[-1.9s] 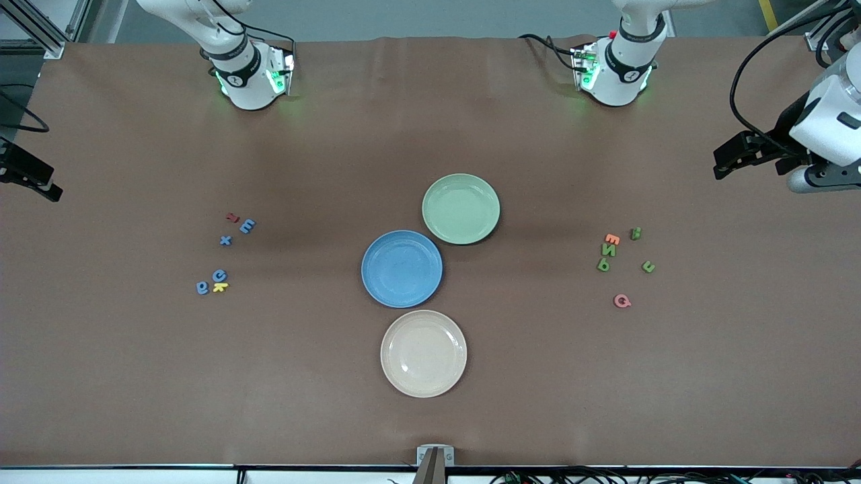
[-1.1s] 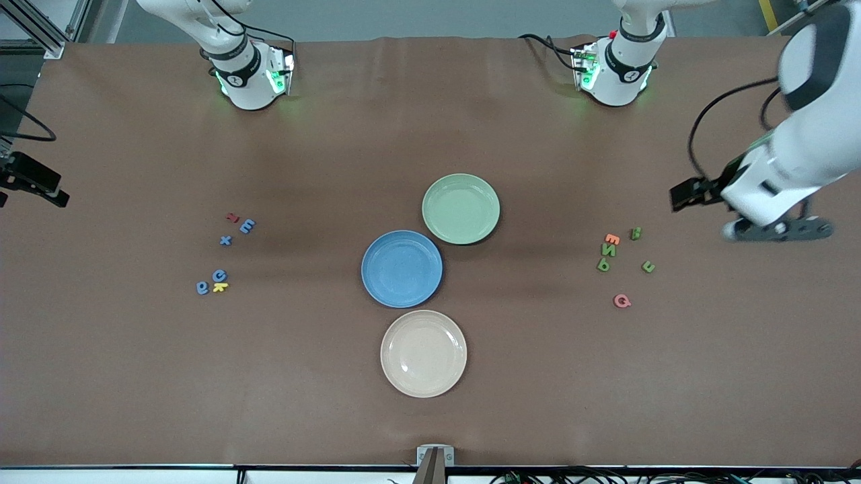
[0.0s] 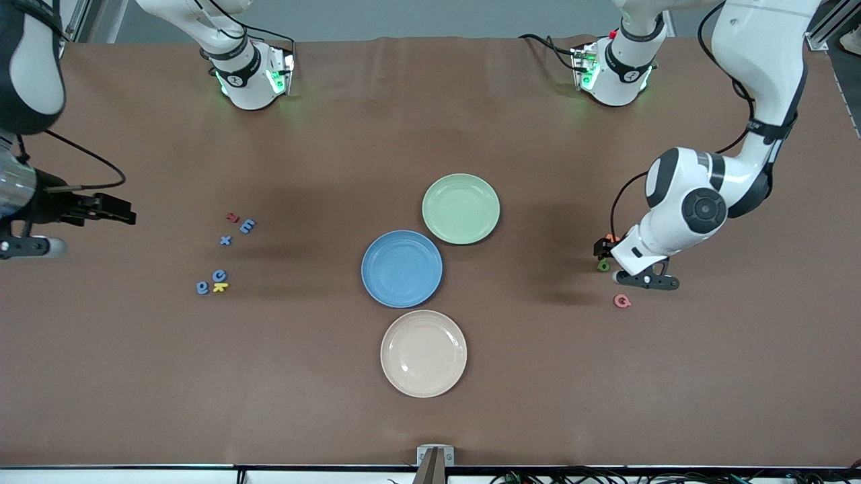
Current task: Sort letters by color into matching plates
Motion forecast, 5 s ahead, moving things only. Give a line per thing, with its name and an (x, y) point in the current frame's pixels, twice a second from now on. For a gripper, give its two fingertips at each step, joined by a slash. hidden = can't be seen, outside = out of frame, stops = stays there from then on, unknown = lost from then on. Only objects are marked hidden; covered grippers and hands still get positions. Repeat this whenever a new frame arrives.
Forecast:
green letter P: (603, 265) hidden hidden hidden hidden hidden hidden hidden (464, 212) stops
robot's left gripper: (600, 257)/(632, 260) (594, 262)/(618, 265) (593, 266)/(612, 269) (593, 265)/(610, 268) (591, 267)/(602, 269) (548, 256)/(559, 257) (499, 231)/(510, 230) (466, 206)/(477, 204) (462, 229)/(492, 222) (529, 277)/(566, 266) (582, 291)/(618, 285)
robot's right gripper: (84, 221)/(131, 220) (155, 236)/(193, 236) (203, 215)/(237, 225) (213, 219)/(244, 231) (221, 221)/(248, 235) (228, 223)/(254, 236) (239, 223)/(262, 235) (246, 227)/(261, 234) (248, 229)/(256, 233) (249, 231)/(258, 235) (312, 233)/(322, 238)

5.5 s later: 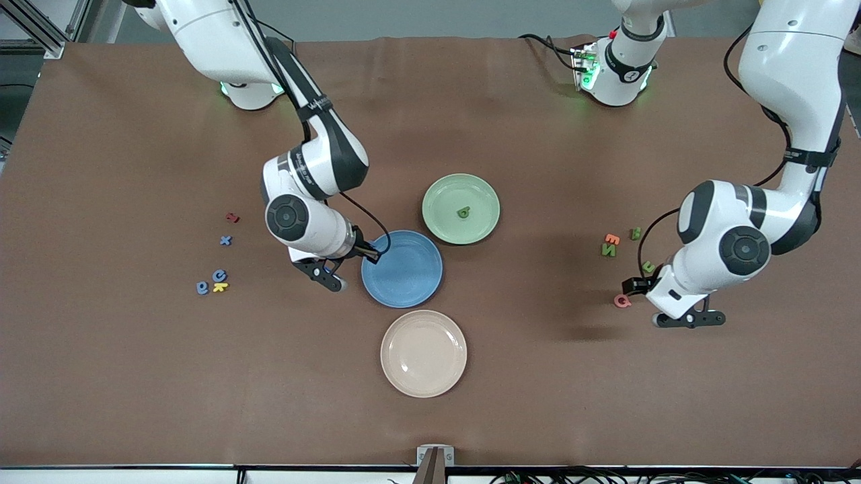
green letter U: (648, 266) (648, 266) hidden hidden hidden hidden hidden hidden hidden hidden (476, 218)
robot's left gripper: (630, 293)/(664, 291) (639, 284)/(671, 283) (641, 280)/(670, 280) (642, 270)/(667, 270) (644, 269)/(660, 269) (640, 269)/(651, 269) (612, 273)/(624, 274) (543, 254)/(554, 252) (491, 233)/(502, 230) (474, 218)/(484, 215) (469, 225)/(496, 215)
robot's right gripper: (364, 246)/(373, 252) (378, 252)/(386, 258) (380, 251)/(393, 260) (338, 247)/(369, 263) (227, 261)/(263, 264) (188, 246)/(221, 242) (193, 242)/(225, 239) (196, 244)/(227, 240) (205, 243)/(235, 240) (212, 242)/(234, 240) (220, 243)/(230, 242)

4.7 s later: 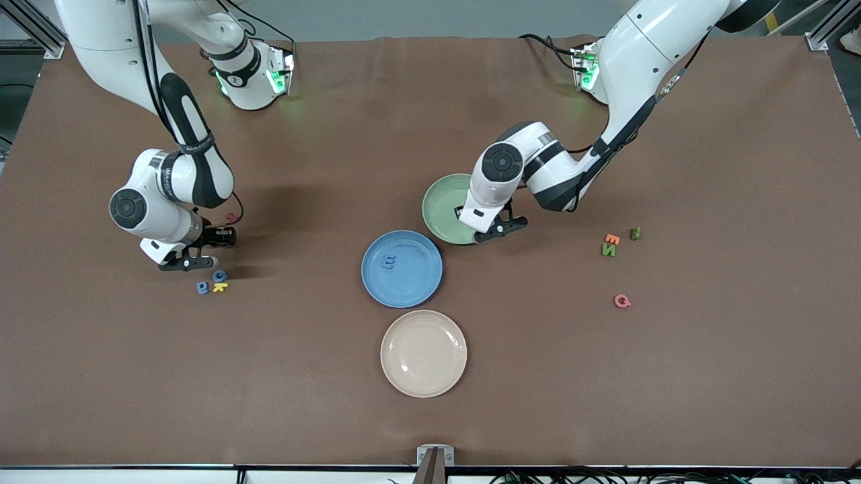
robot's left gripper: (471, 217)/(485, 213) (484, 239)/(516, 226) (550, 269)/(585, 258) (597, 276)/(633, 269) (609, 269)/(643, 265) (599, 260)/(630, 258) (595, 253)/(621, 253) (596, 252)/(615, 252) (599, 252)/(612, 252) (583, 267)/(595, 267) (576, 270)/(589, 271)
robot's right gripper: (215, 242)/(232, 241) (223, 243)/(232, 242) (251, 238)/(261, 239) (329, 235)/(339, 239) (378, 243)/(387, 249) (384, 254)/(393, 260) (400, 260)/(409, 265) (392, 250)/(421, 265) (313, 267)/(352, 269) (225, 295)/(265, 289) (155, 296)/(191, 284)

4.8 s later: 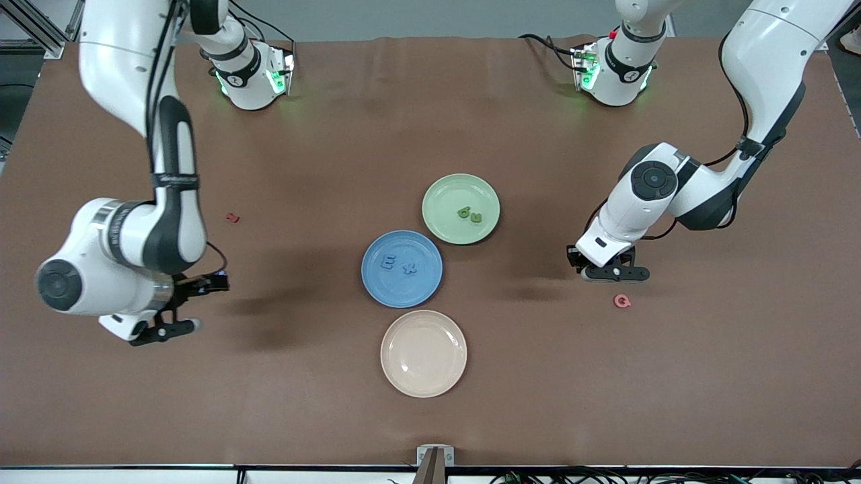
robot's left gripper: (579, 270)/(592, 271) (571, 267)/(585, 267) (555, 259)/(569, 260) (520, 241)/(534, 241) (473, 209)/(486, 208) (453, 201)/(465, 200) (442, 216)/(471, 211) (478, 264)/(513, 254) (554, 288)/(590, 276) (600, 274)/(635, 267) (624, 248)/(655, 245)
robot's right gripper: (187, 296)/(224, 286) (147, 293)/(183, 282) (165, 290)/(198, 279) (171, 295)/(204, 285) (178, 294)/(206, 286) (182, 293)/(209, 285) (189, 292)/(206, 287) (194, 294)/(204, 291) (217, 285)/(227, 283) (280, 273)/(291, 272) (366, 247)/(377, 249)

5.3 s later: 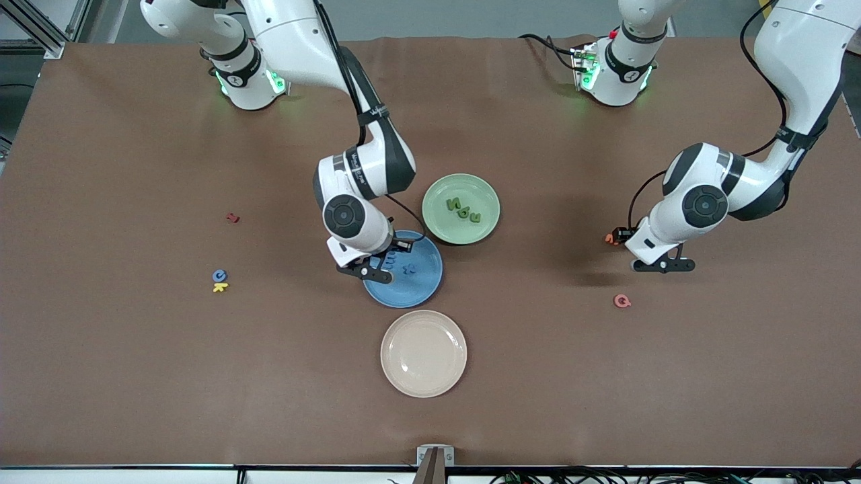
robot's left gripper: (621, 241)/(650, 240) (625, 236)/(649, 236) (623, 234)/(644, 235) (629, 235)/(635, 235) (623, 251)/(628, 252) (592, 254)/(596, 255) (540, 236)/(545, 237) (499, 212)/(503, 212) (475, 196)/(483, 195) (458, 211)/(492, 204) (504, 255)/(542, 243)
robot's right gripper: (389, 244)/(398, 247) (396, 247)/(405, 249) (384, 244)/(409, 251) (294, 235)/(333, 241) (187, 239)/(229, 239) (151, 270)/(191, 265) (171, 275)/(207, 268) (199, 271)/(233, 264) (203, 274)/(231, 268) stops

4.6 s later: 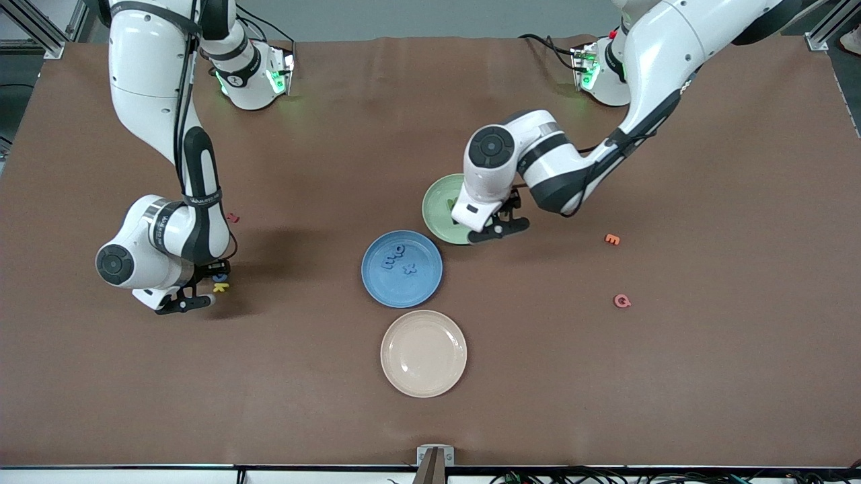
robot's left gripper: (465, 220)/(501, 211) (521, 264)/(558, 251) (575, 296)/(616, 285) (607, 290)/(649, 278) (682, 239)/(735, 229) (693, 208)/(751, 201) (729, 191)/(786, 186) (731, 186)/(787, 182) (739, 184)/(794, 178) stops
robot's right gripper: (208, 273)/(226, 270) (209, 275)/(228, 272) (211, 276)/(227, 274) (213, 277)/(226, 274) (224, 272)/(236, 270) (260, 251)/(273, 250) (363, 221)/(376, 224) (397, 232)/(409, 237) (393, 243)/(404, 249) (405, 244)/(416, 250) (406, 243)/(418, 250)

